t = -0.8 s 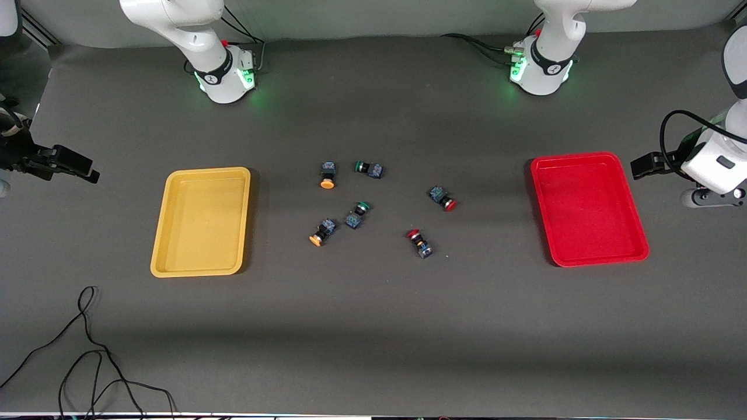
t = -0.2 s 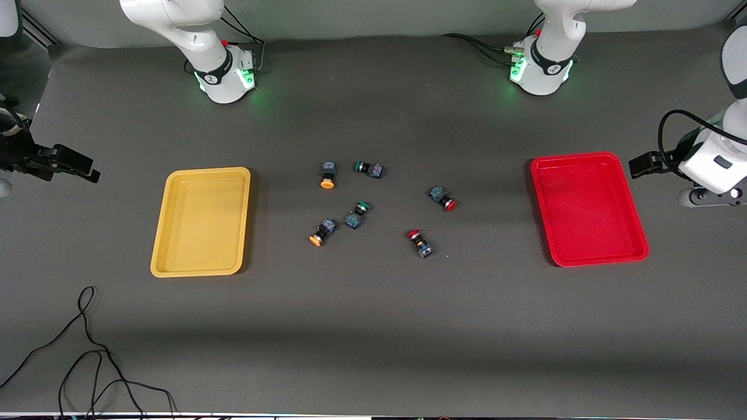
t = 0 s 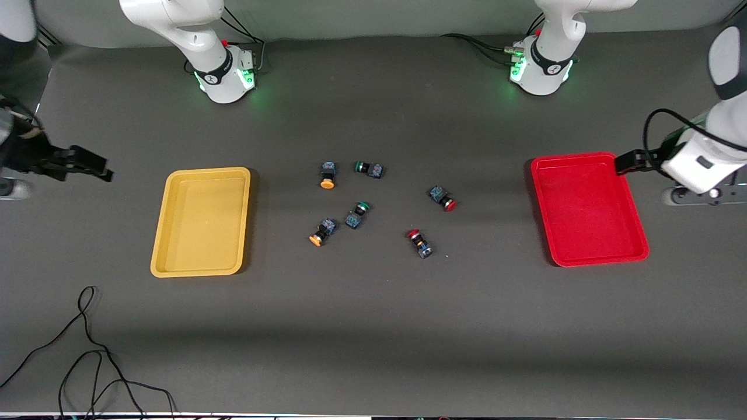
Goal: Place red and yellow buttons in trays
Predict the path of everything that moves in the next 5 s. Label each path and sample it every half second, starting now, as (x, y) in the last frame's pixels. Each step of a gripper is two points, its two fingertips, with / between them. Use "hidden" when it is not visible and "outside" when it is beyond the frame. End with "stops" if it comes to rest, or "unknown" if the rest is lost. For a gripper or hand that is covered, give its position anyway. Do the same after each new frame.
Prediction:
yellow push button: (328, 175) (328, 175) (328, 175) (328, 175) (328, 175) hidden hidden hidden hidden (186, 224) (189, 228)
red push button: (442, 198) (442, 198) (442, 198) (442, 198) (447, 198) (509, 191) (571, 183) hidden hidden hidden (575, 182)
robot's left gripper: (618, 172)/(663, 169) (521, 197)/(557, 188) (440, 214)/(467, 199) (436, 213)/(458, 199) (439, 207)/(448, 201) (523, 201)/(534, 196) (602, 185)/(613, 182) (573, 188)/(589, 185) (565, 201)/(600, 193) (464, 235)/(490, 214) (417, 251)/(435, 226)
robot's right gripper: (69, 177)/(111, 178) (181, 167)/(218, 169) (278, 144)/(314, 147) (303, 156)/(335, 160) (315, 174)/(344, 177) (317, 179)/(342, 182) (320, 183)/(330, 185) (295, 185)/(306, 186) (175, 224)/(187, 222) (184, 232)/(194, 231) (167, 242)/(194, 236)

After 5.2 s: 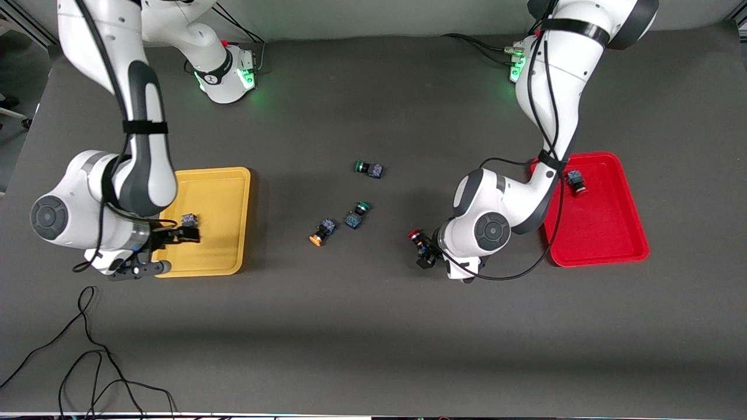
yellow push button: (322, 232) (322, 232) (324, 233) (325, 235) (325, 236) (305, 234) (215, 232) (222, 231) (228, 230) stops
red push button: (420, 243) (420, 243) (475, 222) (534, 199) (582, 184) (572, 190) (568, 197) stops
robot's left gripper: (420, 257)/(438, 233) (424, 256)/(433, 244) (431, 254)/(438, 245) (523, 221)/(535, 216) (582, 196)/(594, 194) (568, 201)/(580, 200) (563, 208)/(593, 205) (609, 167)/(651, 160) (634, 127)/(683, 121) (629, 130)/(678, 125) (627, 133)/(675, 128)
robot's right gripper: (164, 245)/(196, 239) (264, 222)/(295, 231) (292, 227)/(317, 245) (313, 227)/(336, 244) (321, 233)/(332, 241) (297, 233)/(310, 238) (202, 235)/(216, 235) (216, 232)/(234, 231) (191, 242)/(222, 238) (158, 227)/(196, 226) (121, 210)/(165, 212)

